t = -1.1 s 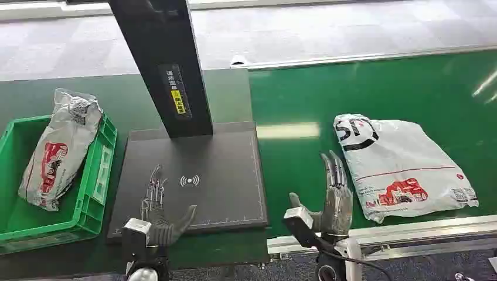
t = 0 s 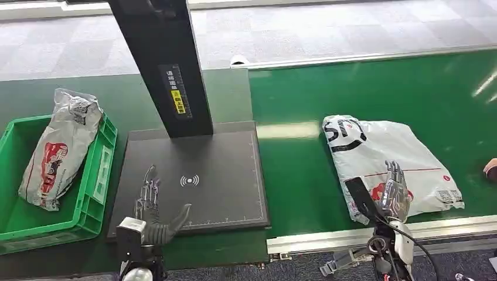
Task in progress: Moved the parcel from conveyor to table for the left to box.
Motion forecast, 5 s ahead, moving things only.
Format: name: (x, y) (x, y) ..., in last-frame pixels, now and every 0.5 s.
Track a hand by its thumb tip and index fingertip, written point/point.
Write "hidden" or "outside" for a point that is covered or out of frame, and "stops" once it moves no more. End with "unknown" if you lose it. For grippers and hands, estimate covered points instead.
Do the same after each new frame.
white SF plastic parcel: (390, 168) (385, 167) (381, 166) (375, 158) (366, 124) (273, 138) (218, 162) (206, 178) (213, 183) (219, 188) (219, 188)
left robot hand: (189, 205)/(154, 165) (189, 203)/(153, 163) (188, 201)/(153, 161) (187, 199)/(151, 160) (185, 197)/(148, 159) (185, 189)/(146, 155) (185, 181)/(146, 151) (182, 183)/(141, 149) (174, 180)/(130, 144) (151, 173)/(96, 136) (190, 185)/(166, 140)
right robot hand: (362, 194)/(388, 161) (367, 195)/(388, 171) (372, 196)/(388, 180) (376, 189)/(388, 180) (377, 150)/(391, 144) (292, 163)/(302, 151) (231, 190)/(235, 174) (208, 212)/(212, 178) (210, 214)/(222, 155) (240, 199)/(264, 141) (294, 189)/(334, 133)

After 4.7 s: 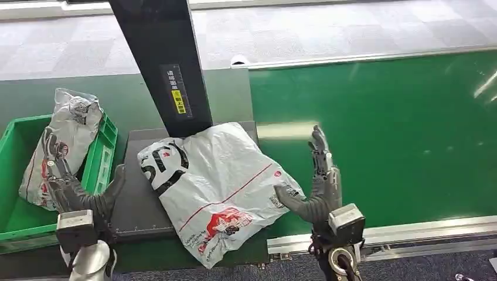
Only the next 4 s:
white SF plastic parcel: (219, 188) (218, 188) (217, 188) (213, 190) (201, 176) (156, 135) (68, 92) (52, 117) (52, 153)
left robot hand: (121, 165)/(49, 129) (236, 198)/(245, 147) (247, 201)/(256, 170) (251, 202)/(260, 183) (228, 174)/(232, 157) (147, 114)/(141, 98) (19, 65)/(4, 54) (24, 84)/(8, 71) (44, 127)/(27, 116)
right robot hand: (276, 187)/(315, 132) (305, 190)/(347, 134) (308, 187)/(350, 134) (310, 185)/(351, 134) (315, 186)/(360, 137) (326, 190)/(375, 143) (334, 193)/(385, 147) (333, 190)/(384, 146) (328, 184)/(376, 139)

